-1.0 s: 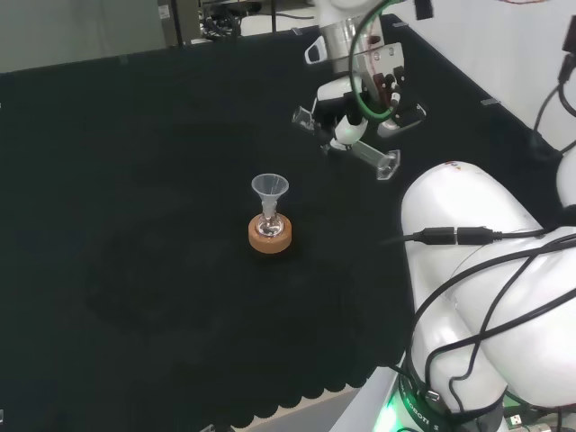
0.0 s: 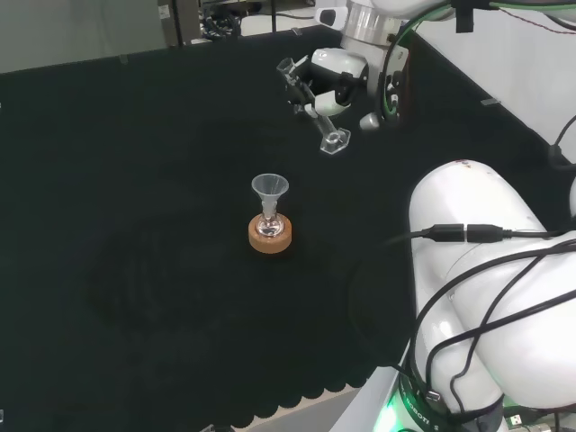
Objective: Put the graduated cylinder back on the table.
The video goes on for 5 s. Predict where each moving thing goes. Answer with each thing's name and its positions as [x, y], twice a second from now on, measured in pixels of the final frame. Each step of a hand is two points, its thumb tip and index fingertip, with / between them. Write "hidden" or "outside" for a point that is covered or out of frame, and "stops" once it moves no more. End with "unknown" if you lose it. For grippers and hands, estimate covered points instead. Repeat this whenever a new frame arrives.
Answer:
clear graduated cylinder: [311, 105] [298, 95] [284, 101] [273, 109] [267, 117] [264, 120] [263, 125] stops
five-fingered robot hand: [294, 108]/[290, 93] [283, 95]/[280, 83] [270, 101]/[268, 88] [259, 110]/[259, 96] [253, 117]/[253, 104] [250, 120]/[250, 108] [249, 125]/[249, 113] [249, 129]/[248, 116] [251, 132]/[245, 118] [253, 127]/[245, 110] [252, 113]/[246, 89]

